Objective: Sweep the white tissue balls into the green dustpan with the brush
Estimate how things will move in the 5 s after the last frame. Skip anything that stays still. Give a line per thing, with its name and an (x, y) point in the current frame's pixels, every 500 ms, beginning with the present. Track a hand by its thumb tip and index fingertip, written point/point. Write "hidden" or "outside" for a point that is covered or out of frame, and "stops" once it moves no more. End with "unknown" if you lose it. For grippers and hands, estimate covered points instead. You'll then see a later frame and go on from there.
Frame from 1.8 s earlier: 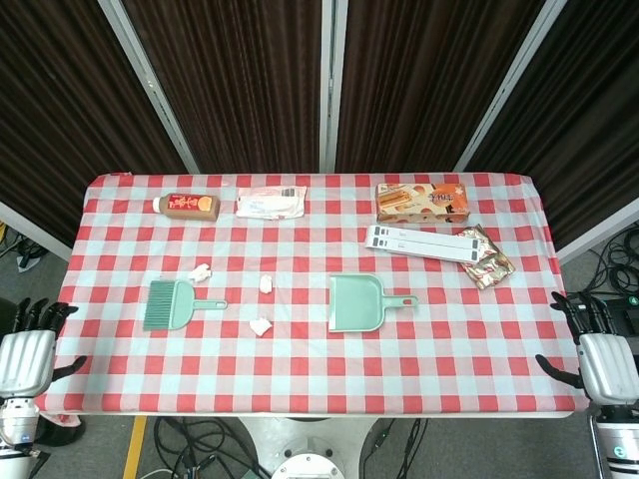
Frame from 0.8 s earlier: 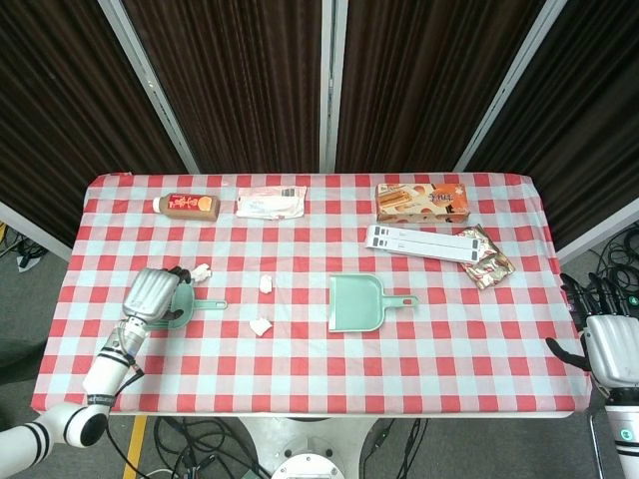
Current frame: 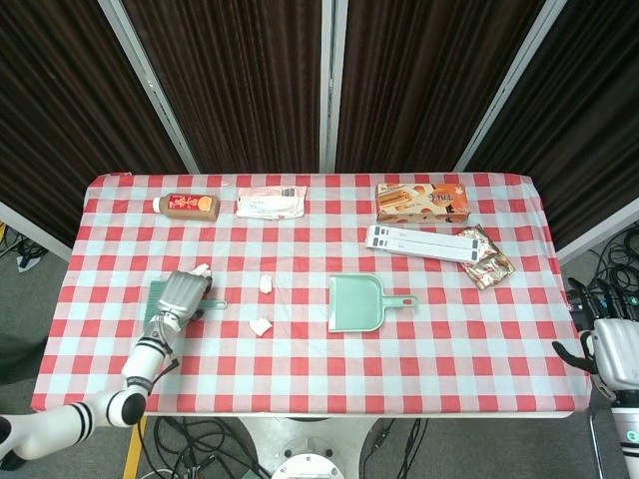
green hand brush: (180, 304) (180, 304) (180, 304) (183, 304) (189, 299) (182, 296) (181, 295) (181, 296) (180, 295) (173, 285) (175, 271)
green dustpan: (365, 302) (365, 302) (365, 302) (365, 302) (365, 302) (365, 302) (365, 302) (365, 302) (364, 301) (367, 291) (363, 283)
left robot hand: (202, 313)/(210, 288) (204, 314)/(214, 291) (204, 316)/(215, 294) (206, 314)/(215, 293) (209, 303)/(213, 286) (200, 297)/(203, 280) (199, 296)/(202, 280) (199, 297)/(202, 281) (198, 296)/(201, 280) (191, 285)/(193, 269) (193, 269)/(194, 253)
right robot hand: (553, 342)/(569, 291) (563, 337)/(581, 286) (565, 340)/(583, 289) (555, 340)/(570, 287) (499, 327)/(495, 277) (429, 312)/(411, 275) (409, 312)/(395, 282) (402, 310)/(390, 287) (398, 308)/(388, 290) (403, 298)/(394, 281) (400, 290)/(391, 272)

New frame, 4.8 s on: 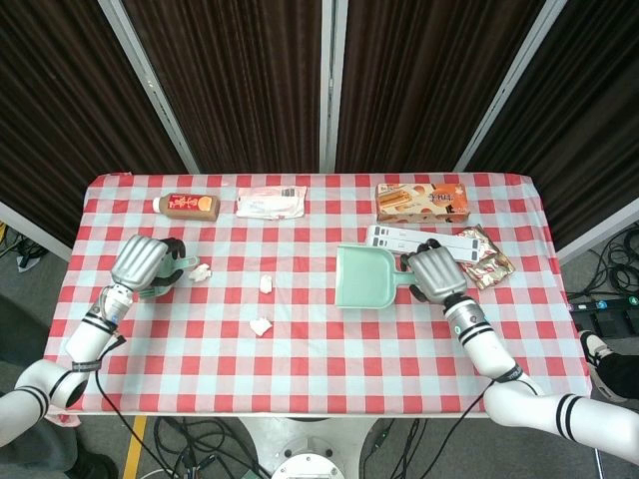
green hand brush: (163, 273) (193, 266) (225, 272) (249, 278) (273, 285) (271, 288) (252, 292) (260, 294) (280, 294) (285, 294) (275, 303)
green dustpan: (373, 277) (346, 291) (336, 295) (328, 295) (323, 296) (323, 298) (325, 303) (320, 304) (315, 303) (315, 302) (323, 304)
white tissue ball: (200, 272) (202, 272) hidden hidden hidden hidden (271, 289) (272, 289) hidden hidden (300, 297)
white tissue ball: (266, 284) (266, 284) (266, 284) (266, 284) hidden hidden (278, 285) (278, 285) hidden hidden (302, 287)
white tissue ball: (261, 326) (261, 326) (261, 326) (261, 326) (261, 326) (263, 325) (263, 325) (265, 326) (277, 332) (281, 335) (287, 335)
left robot hand: (182, 271)/(184, 255) (209, 265)/(210, 249) (243, 273)/(246, 258) (266, 278)/(268, 262) (288, 282)/(289, 266) (282, 281)/(280, 265) (263, 286)/(260, 270) (271, 288)/(266, 273) (291, 285)/(286, 270) (294, 284)/(289, 270) (283, 293)/(278, 279)
right robot hand: (411, 286)/(403, 267) (382, 296)/(372, 278) (369, 296)/(358, 278) (361, 297)/(350, 278) (356, 298)/(345, 280) (356, 299)/(346, 282) (358, 302)/(349, 286) (353, 303)/(344, 287) (348, 303)/(339, 287) (348, 303)/(339, 286) (357, 304)/(348, 288)

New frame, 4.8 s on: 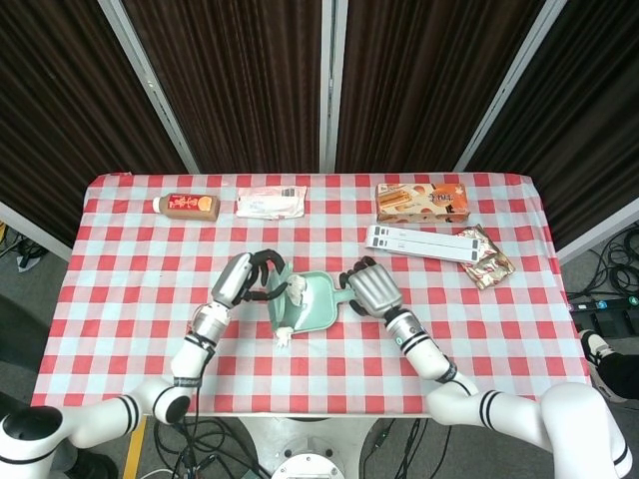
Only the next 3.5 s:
green hand brush: (279, 295) (269, 315) (284, 313) (299, 308) (297, 301) (258, 293) (221, 288) (225, 295)
green dustpan: (318, 300) (332, 310) (322, 310) (316, 309) (316, 305) (322, 303) (327, 302) (327, 302)
white tissue ball: (295, 292) (308, 304) (300, 305) (309, 301) (314, 296) (320, 296) (326, 296) (326, 296)
white tissue ball: (298, 282) (308, 293) (302, 294) (313, 294) (314, 287) (316, 286) stops
white tissue ball: (284, 336) (293, 332) (293, 326) hidden (315, 315) (322, 315) (329, 315) (329, 315)
left robot hand: (287, 284)/(282, 270) (277, 306)/(272, 291) (292, 306)/(287, 291) (308, 299)/(302, 285) (306, 291)/(299, 277) (270, 286)/(265, 271) (236, 287)/(236, 266) (238, 301)/(248, 262)
right robot hand: (351, 301)/(342, 285) (365, 308)/(356, 292) (356, 308)/(347, 292) (350, 308)/(341, 292) (351, 305)/(343, 289) (366, 311)/(352, 275) (391, 315)/(372, 258) (427, 303)/(418, 241)

